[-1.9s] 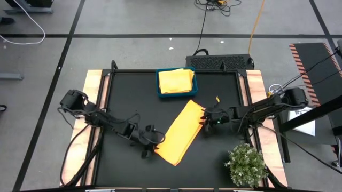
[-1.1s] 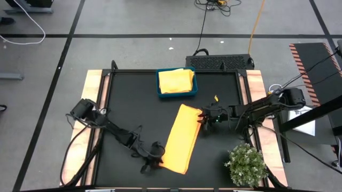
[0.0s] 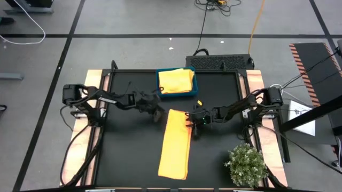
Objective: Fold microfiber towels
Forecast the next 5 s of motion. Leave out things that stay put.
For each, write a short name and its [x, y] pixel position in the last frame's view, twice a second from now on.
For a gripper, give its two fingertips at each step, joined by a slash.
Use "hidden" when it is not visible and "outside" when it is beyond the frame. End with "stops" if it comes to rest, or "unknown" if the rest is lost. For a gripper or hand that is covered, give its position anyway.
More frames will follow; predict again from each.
left gripper: [165, 112]/[162, 116] [169, 114]/[166, 117] [173, 112]/[168, 116] [173, 115]/[168, 117] [173, 115]/[170, 117] [175, 117]/[172, 118] [176, 116]/[174, 117] [176, 118]/[174, 119] [175, 117]/[173, 118] [175, 115]/[173, 116] [175, 109]/[173, 111]
right gripper: [185, 120]/[185, 125] [185, 121]/[185, 126] [185, 121]/[185, 126] [184, 120]/[184, 125] [185, 119]/[185, 124] [194, 116]/[195, 122] [195, 113]/[196, 118] [194, 113]/[193, 119] [191, 114]/[192, 117] [194, 117]/[193, 119] [192, 110]/[192, 113]

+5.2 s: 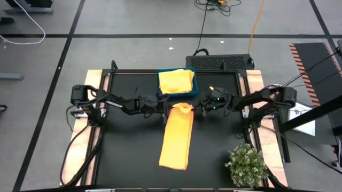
yellow microfiber towel: [177, 137] [175, 131] [174, 137] [174, 140] [175, 143] [176, 147] [177, 150] [177, 150] [178, 150] [178, 148] [176, 142]
left gripper: [174, 107]/[173, 108] [169, 107]/[167, 108] [165, 125]/[164, 127] [162, 138]/[162, 140] [162, 144]/[162, 146] [162, 148]/[162, 150] [161, 148]/[160, 153] [163, 146]/[161, 151] [163, 147]/[162, 150] [165, 145]/[163, 150] [164, 144]/[162, 148]
right gripper: [192, 108]/[191, 110] [191, 109]/[191, 111] [189, 126]/[189, 128] [187, 137]/[186, 140] [188, 142]/[186, 144] [189, 145]/[188, 147] [191, 147]/[190, 151] [193, 150]/[192, 154] [188, 145]/[190, 150] [187, 137]/[187, 143] [184, 130]/[184, 135]

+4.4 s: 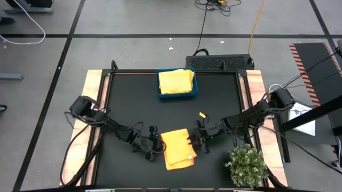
yellow microfiber towel: [178, 149] [176, 143] [174, 137] [172, 131] stops
left gripper: [165, 145]/[164, 150] [165, 144]/[162, 149] [164, 143]/[161, 147] [164, 142]/[160, 146] [161, 141]/[159, 145] [161, 139]/[158, 144] [161, 138]/[159, 143] [162, 137]/[160, 143] [163, 136]/[161, 141] stops
right gripper: [187, 139]/[188, 144] [184, 132]/[185, 137] [182, 124]/[182, 129] [179, 117]/[179, 122] [179, 117]/[179, 122] [179, 118]/[179, 123] [179, 118]/[179, 123] [180, 118]/[180, 123] [181, 122]/[181, 127] [185, 132]/[186, 138] [183, 138]/[185, 145]

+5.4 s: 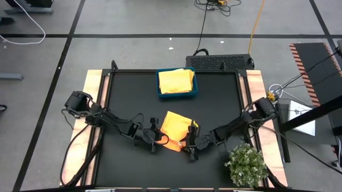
left gripper: [165, 135]/[161, 140] [165, 135]/[161, 140] [165, 134]/[161, 139] [165, 132]/[162, 137] [165, 130]/[164, 132] [160, 137]/[159, 140] [161, 135]/[159, 140] [162, 133]/[160, 138] [164, 131]/[161, 136] stops
right gripper: [180, 141]/[181, 149] [182, 140]/[183, 146] [181, 142]/[182, 150] [183, 143]/[183, 146] [185, 139]/[185, 141] [181, 147]/[180, 150] [180, 149]/[180, 153] [176, 147]/[177, 153] [173, 143]/[173, 152] [174, 141]/[173, 148] [175, 140]/[174, 145]

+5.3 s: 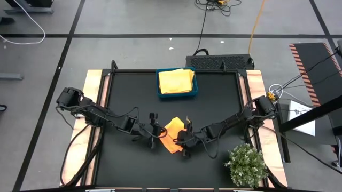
left gripper: [166, 130]/[163, 133] [170, 126]/[168, 128] [172, 121]/[170, 124] [174, 116]/[171, 120] [174, 114]/[171, 119] [167, 124]/[165, 129] [162, 131]/[160, 135] [160, 134]/[158, 138] [158, 135]/[156, 139] [166, 135]/[165, 139] [172, 136]/[172, 140]
right gripper: [176, 141]/[175, 144] [184, 134]/[185, 137] [186, 131]/[185, 133] [187, 127]/[186, 129] [187, 125]/[185, 128] [182, 133]/[180, 136] [178, 138]/[176, 142] [177, 142]/[176, 146] [177, 139]/[178, 145] [182, 127]/[182, 132] [180, 123]/[180, 127]

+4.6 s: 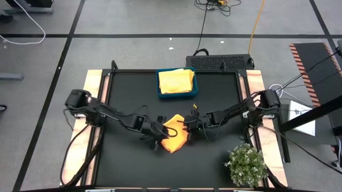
yellow microfiber towel: [175, 133] [174, 134] [174, 133] [174, 131] [174, 130] [175, 130] [175, 131] [176, 133] [176, 133] [175, 131] [172, 110]
left gripper: [168, 135]/[167, 139] [173, 137]/[173, 141] [172, 138]/[172, 142] [171, 140]/[170, 144] [171, 140]/[170, 144] [173, 138]/[172, 141] [173, 135]/[172, 139] [171, 130]/[167, 133] [169, 129]/[162, 131] [167, 126]/[159, 127] [163, 106]/[159, 107]
right gripper: [183, 124]/[183, 129] [180, 122]/[180, 126] [183, 119]/[184, 124] [186, 116]/[188, 122] [186, 115]/[190, 121] [182, 118]/[188, 121] [180, 120]/[187, 122] [180, 122]/[186, 123] [180, 124]/[185, 125] [180, 122]/[185, 122] [182, 104]/[185, 105]

